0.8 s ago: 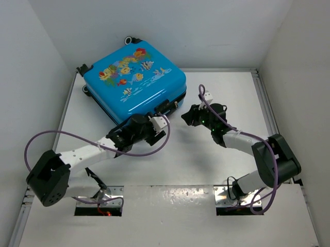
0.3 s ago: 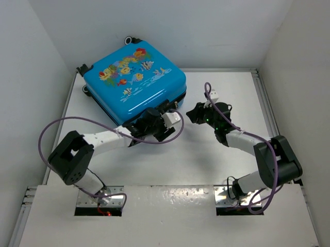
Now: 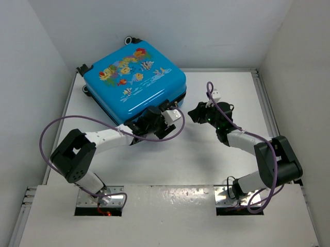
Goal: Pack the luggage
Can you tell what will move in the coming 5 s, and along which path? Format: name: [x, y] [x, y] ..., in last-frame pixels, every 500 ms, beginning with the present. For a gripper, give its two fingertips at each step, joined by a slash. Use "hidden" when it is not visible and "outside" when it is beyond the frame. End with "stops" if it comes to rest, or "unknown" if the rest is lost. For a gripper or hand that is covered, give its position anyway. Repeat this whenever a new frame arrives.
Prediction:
robot's left gripper: [162, 120]/[168, 130] [160, 118]/[167, 129] [161, 118]/[165, 125] [162, 119]/[164, 122] [162, 119]/[163, 121] [160, 118]/[166, 126] [160, 119]/[161, 121] [160, 120]/[162, 121] [160, 119]/[161, 121] [159, 119]/[161, 121] [156, 122]/[157, 123]
robot's right gripper: [188, 112]/[193, 111] [188, 113]/[193, 112] [186, 114]/[190, 113] [174, 108]/[181, 105] [175, 106]/[178, 105] [177, 104]/[177, 104] [178, 110]/[185, 106] [171, 108]/[178, 104] [171, 105]/[172, 105] [178, 103]/[178, 103] [183, 102]/[183, 101]

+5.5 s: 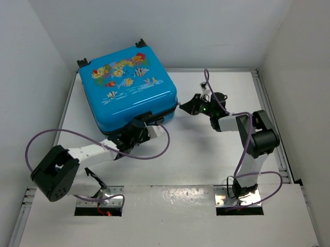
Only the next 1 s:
robot's right gripper: [181, 106]/[181, 106] [178, 100]/[178, 100] [173, 95]/[173, 95]

